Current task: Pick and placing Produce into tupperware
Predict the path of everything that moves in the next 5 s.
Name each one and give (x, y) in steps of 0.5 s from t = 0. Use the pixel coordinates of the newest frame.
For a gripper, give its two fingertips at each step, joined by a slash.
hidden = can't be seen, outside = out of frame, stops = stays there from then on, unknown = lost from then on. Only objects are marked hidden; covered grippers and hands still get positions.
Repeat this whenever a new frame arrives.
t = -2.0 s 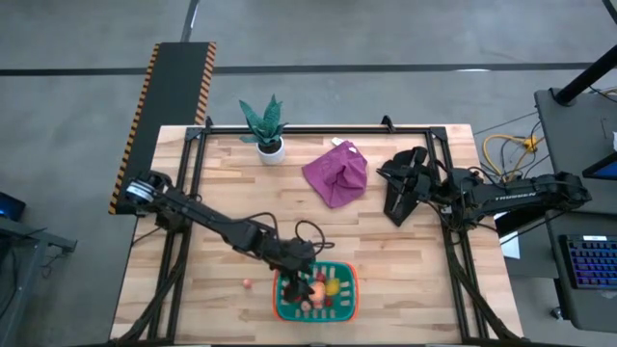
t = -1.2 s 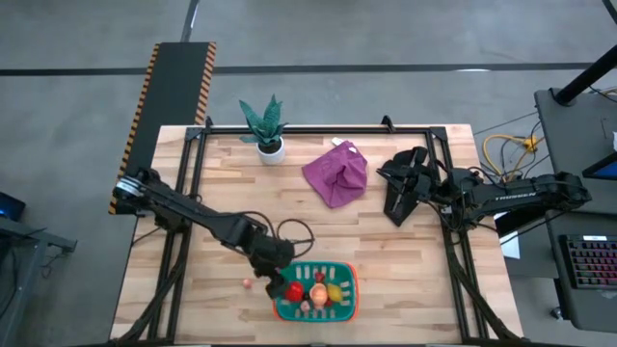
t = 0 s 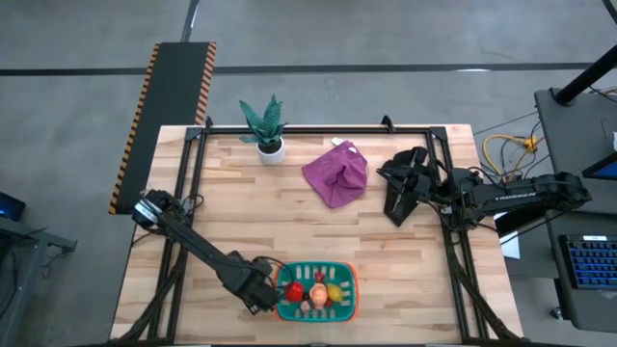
small pink fruit: hidden hidden hidden hidden (291, 262) hidden hidden (301, 280) stops
robot's left gripper: (244, 280)/(253, 296) (244, 279)/(253, 295) (247, 283)/(250, 290) (239, 279)/(240, 281) (280, 264)/(281, 266) (301, 265)/(301, 271) (311, 275)/(309, 284) (310, 224)/(308, 241) (243, 135)/(250, 153) (213, 119)/(220, 137) (191, 127)/(194, 136)
robot's right gripper: (376, 170)/(376, 170) (376, 170)/(376, 170) (376, 170)/(376, 170) (376, 170)/(376, 170) (376, 170)/(376, 170) (376, 170)/(376, 170) (376, 170)/(376, 170) (380, 166)/(380, 166) (394, 150)/(394, 150) (414, 150)/(414, 150) (432, 167)/(432, 167)

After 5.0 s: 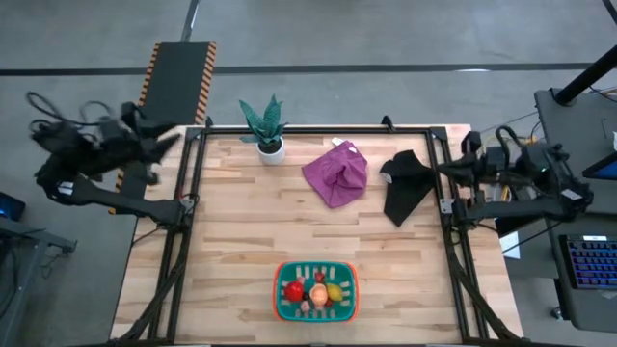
robot's left gripper: (191, 127)/(194, 136) (178, 128)/(180, 134) (183, 129)/(184, 136) (214, 160)/(215, 167) (223, 177)/(224, 183) (238, 190)/(239, 195) stops
robot's right gripper: (432, 167)/(432, 167) (399, 192)/(399, 192) (389, 199)/(389, 199) stops

